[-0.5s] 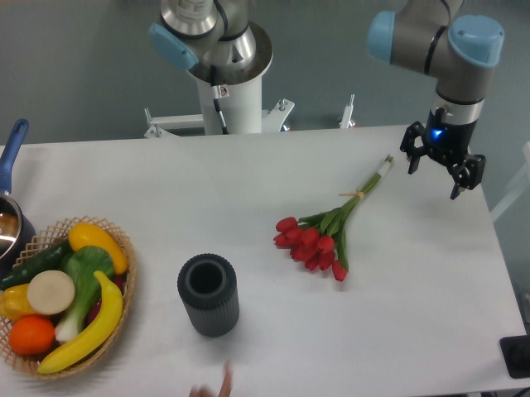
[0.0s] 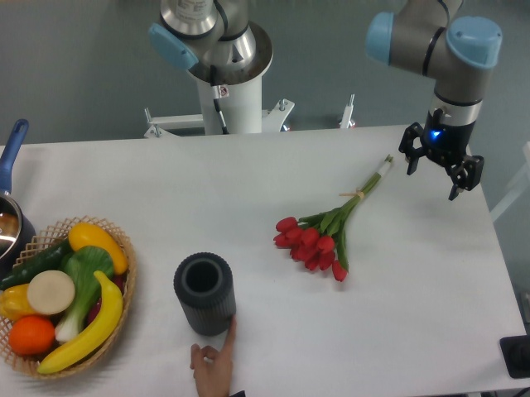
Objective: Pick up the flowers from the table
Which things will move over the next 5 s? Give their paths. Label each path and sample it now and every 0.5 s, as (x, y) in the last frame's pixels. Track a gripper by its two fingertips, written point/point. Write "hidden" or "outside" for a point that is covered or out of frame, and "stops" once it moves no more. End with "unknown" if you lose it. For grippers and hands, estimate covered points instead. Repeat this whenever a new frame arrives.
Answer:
dark grey ribbed vase: (205, 294) (196, 291) (187, 289) stops
gripper: (453, 195)/(414, 172) (436, 201)/(399, 177) (408, 210)/(370, 188) (377, 213)/(344, 188) (363, 217)/(333, 190) (357, 220)/(328, 192) (353, 224)/(325, 196) (350, 223)/(328, 201) (347, 219)/(333, 205) (345, 216)/(336, 208) (346, 215)/(340, 209)

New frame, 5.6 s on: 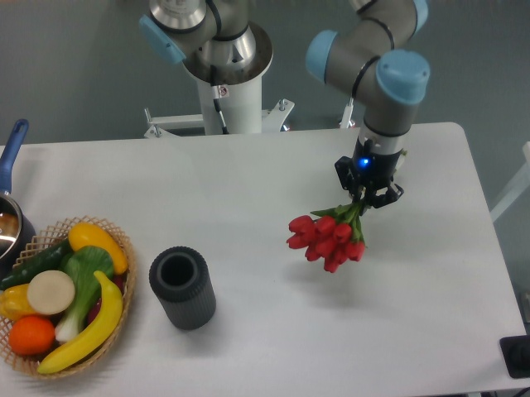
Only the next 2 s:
bouquet of red tulips: (340, 224) (338, 227) (310, 198) (306, 173) (305, 170)
gripper: (366, 209)/(357, 204) (358, 220)/(346, 216) (320, 219)/(306, 212) (305, 208)/(291, 200) (302, 206)/(288, 198)

